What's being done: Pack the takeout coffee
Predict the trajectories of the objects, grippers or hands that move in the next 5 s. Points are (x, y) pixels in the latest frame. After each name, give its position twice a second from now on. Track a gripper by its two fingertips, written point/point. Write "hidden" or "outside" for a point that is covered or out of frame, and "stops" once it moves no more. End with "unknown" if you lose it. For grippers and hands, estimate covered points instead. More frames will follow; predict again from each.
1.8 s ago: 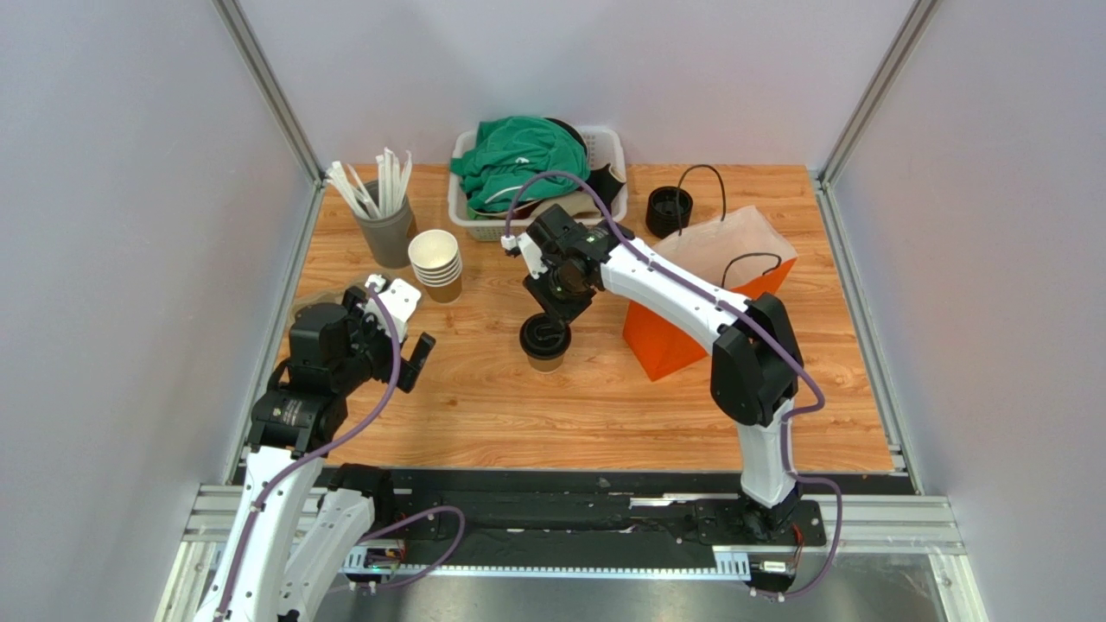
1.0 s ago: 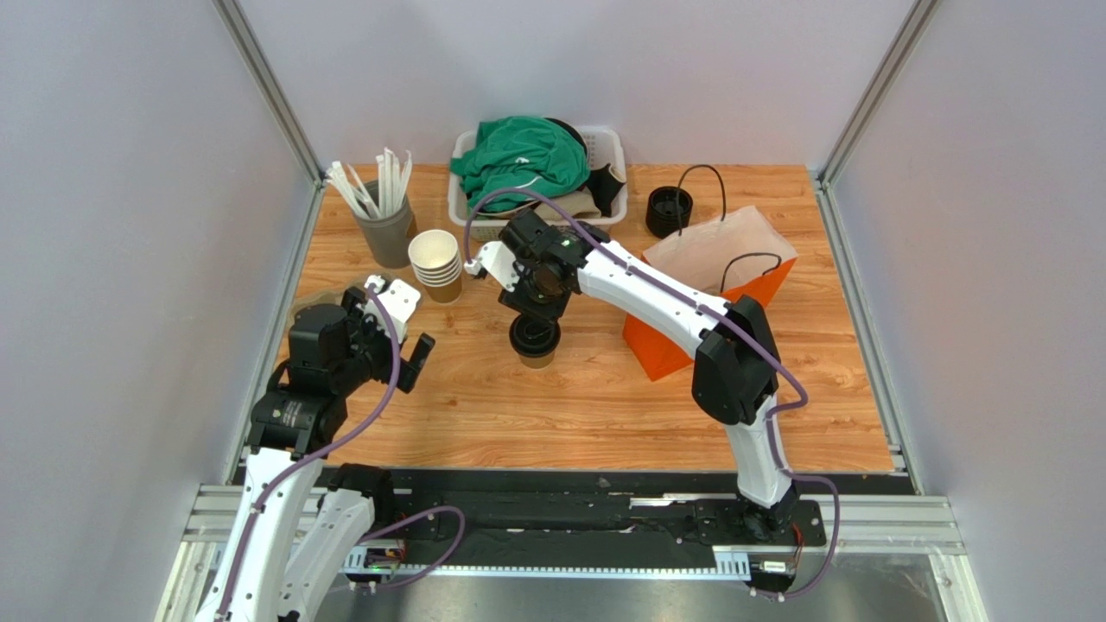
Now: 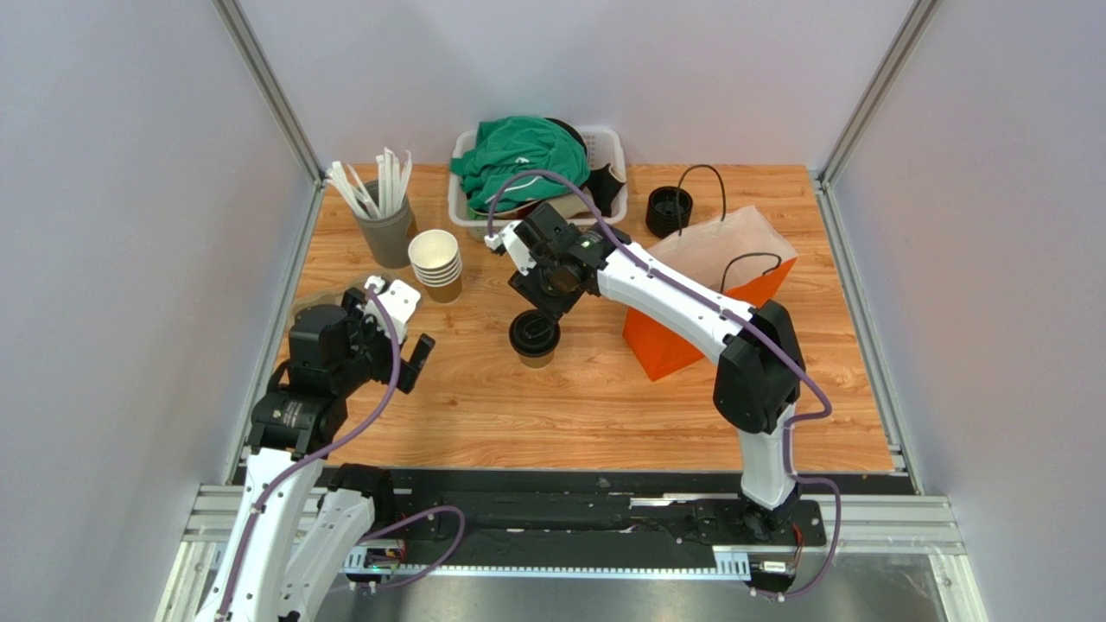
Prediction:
paper coffee cup with black lid: (534, 339) (534, 339) (536, 341) (537, 336) (545, 303) (601, 228) (699, 208) (695, 256) (688, 274) (685, 286) (687, 290)
robot's right gripper: (548, 315)/(560, 301) (548, 320)/(557, 309) (550, 323)/(552, 320) (549, 319)/(549, 319) (548, 285)/(548, 285) (615, 206)/(615, 206) (738, 187)/(738, 187) (717, 231)/(717, 231) (705, 246)/(705, 246) (697, 264)/(698, 264) (701, 269)/(701, 269)

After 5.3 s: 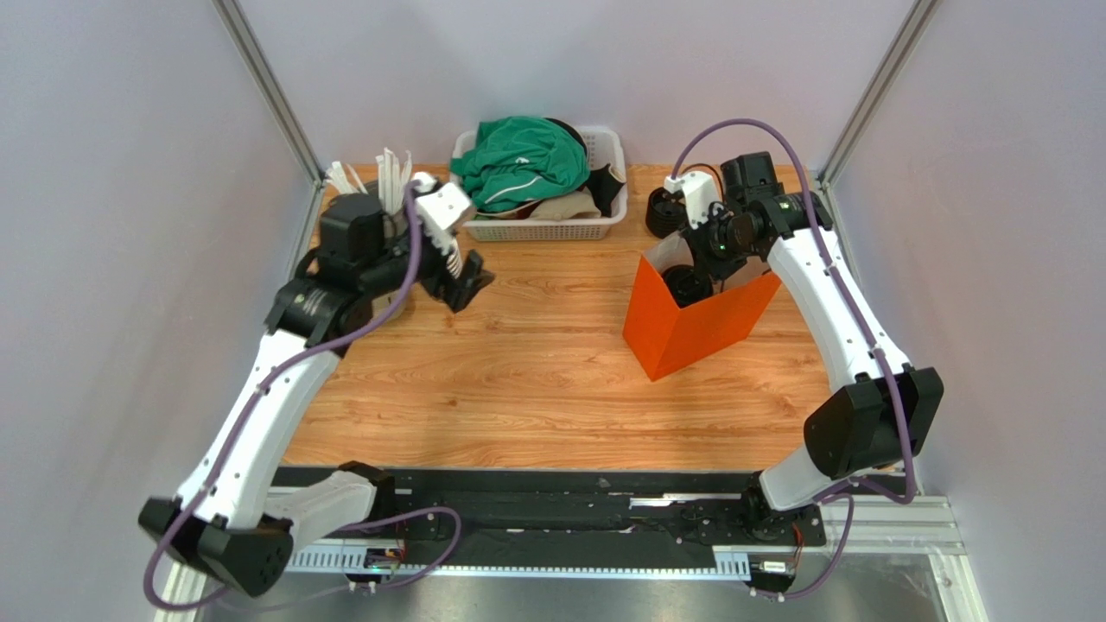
robot's left gripper: (459, 236)/(494, 277) (589, 188)/(618, 229) (641, 216)/(665, 254) (648, 232)/(668, 265) (649, 236)/(667, 264) (650, 239)/(666, 262) (644, 233)/(662, 252) stops
robot's right gripper: (700, 275)/(700, 275) (707, 266)/(707, 266) (708, 272)/(708, 272) (706, 282)/(706, 281) (688, 293)/(688, 293) (687, 299)/(687, 299) stops

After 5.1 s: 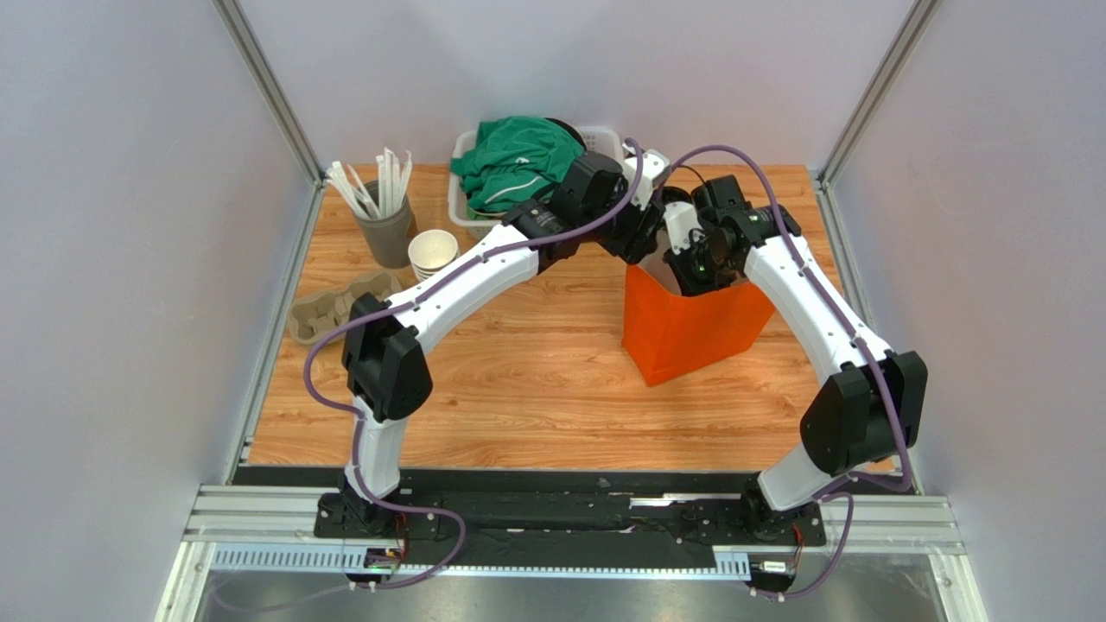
paper coffee cup with black lid: hidden hidden hidden hidden (676, 323) (676, 323) (676, 323) (676, 323) (676, 323) (669, 322) (651, 319)
robot's left gripper: (636, 231)/(658, 248) (636, 232)/(658, 250) (635, 234)/(657, 252) (640, 231)/(662, 249) (648, 214)/(674, 237) (631, 203)/(667, 235) (555, 161)/(597, 195) (411, 189)/(461, 214) (364, 224)/(416, 242) stops
robot's right gripper: (687, 307)/(687, 307) (687, 308)/(687, 308) (683, 309)/(686, 308) (678, 311)/(702, 294) (684, 300)/(714, 279) (696, 251)/(746, 219) (712, 267)/(763, 225) (728, 300)/(768, 246) (732, 285)/(745, 264) (719, 278)/(721, 276) (673, 273)/(674, 271)

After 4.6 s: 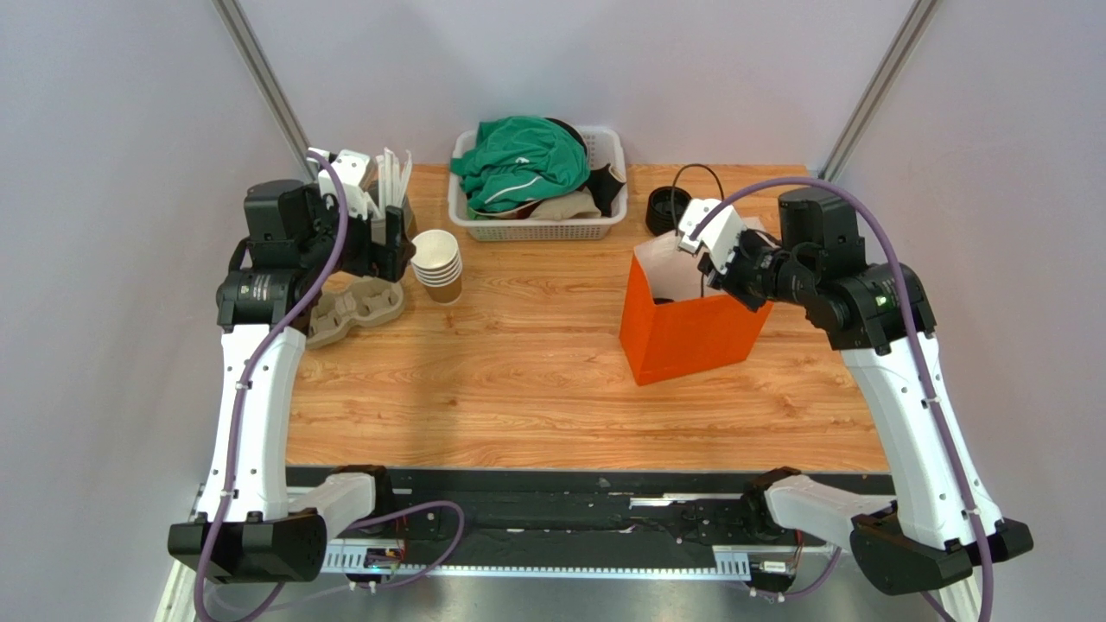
paper coffee cup with black lid: (667, 321) (647, 318) hidden hidden (589, 325) stops
orange paper bag: (696, 301) (684, 307) (656, 300) (622, 321) stops
robot's left gripper: (362, 232)/(413, 247) (363, 231)/(414, 246) (363, 238)/(414, 252) (362, 237)/(413, 251) (360, 236)/(412, 250) (341, 206)/(395, 218) (350, 200)/(397, 214) (354, 197)/(397, 210) (357, 194)/(396, 205) (359, 195)/(391, 204) (366, 203)/(388, 209)
robot's right gripper: (710, 275)/(711, 272) (656, 275)/(656, 273) (603, 282)/(603, 281) (605, 267)/(605, 266) (591, 285)/(593, 277) (608, 295)/(623, 244) (658, 272)/(695, 224) (646, 290)/(681, 243) (654, 282)/(694, 238) stops

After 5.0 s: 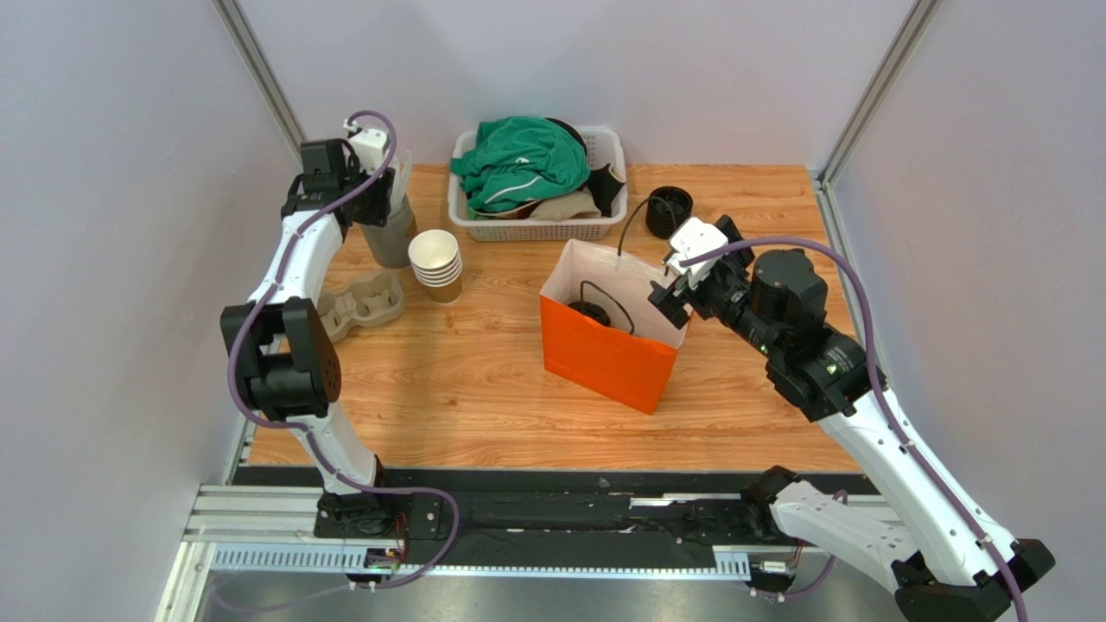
white wrapped straw: (384, 202) (384, 202) (384, 202) (384, 202) (384, 202) (384, 202) (384, 202) (379, 202) (374, 195) (369, 189) (358, 187)
robot's left gripper: (366, 203)/(388, 209) (373, 206)/(379, 207) (372, 207)/(378, 209) (366, 201)/(372, 202) (351, 194)/(378, 201) (360, 208)/(380, 213) (370, 212)/(373, 213) (366, 209)/(369, 210) (354, 194)/(357, 195) (346, 193)/(349, 193) (346, 185)/(349, 186)

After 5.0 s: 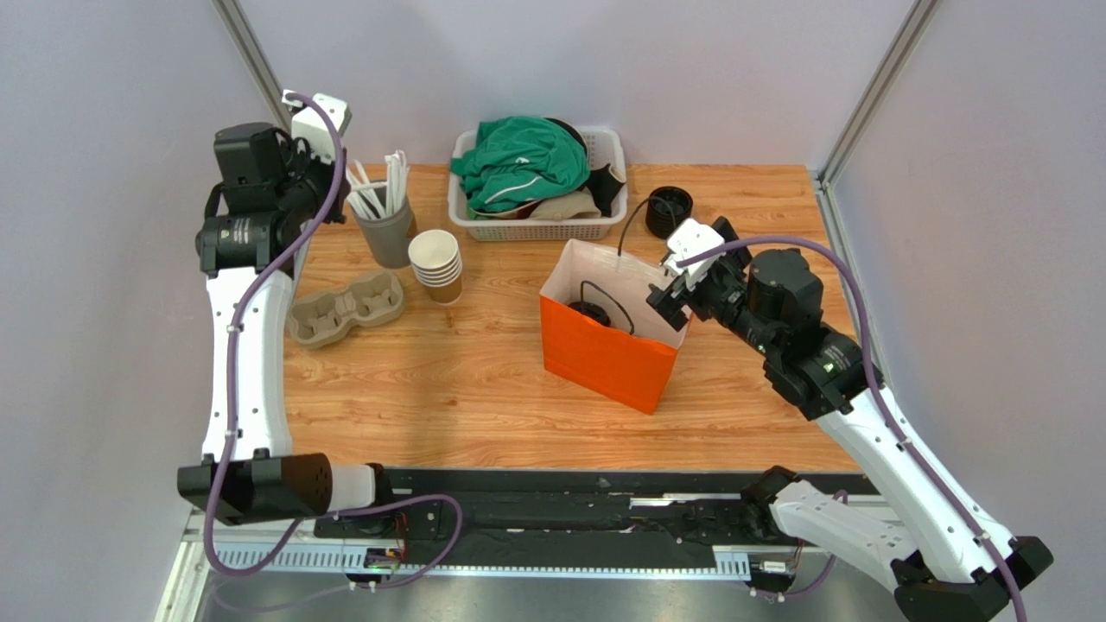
white wrapped straw: (354, 185) (423, 222) (493, 267) (512, 265) (516, 255) (522, 237) (522, 235) (522, 235) (522, 235) (520, 235) (500, 241)
robot's left gripper: (344, 185)/(347, 186) (394, 226)/(396, 228) (435, 272)/(436, 275) (439, 261)/(439, 263) (440, 254)/(441, 257) (445, 240)/(445, 243) (449, 238)/(449, 240) (450, 240)/(451, 242) (451, 239)/(451, 241) (450, 237)/(452, 244) (442, 212)/(460, 262)
robot's right gripper: (650, 285)/(690, 241) (649, 277)/(683, 213) (628, 274)/(644, 215) (628, 240)/(622, 191) (598, 238)/(587, 207) (582, 254)/(570, 225) (571, 250)/(561, 229) (563, 247)/(556, 234) (554, 240)/(551, 235) stops

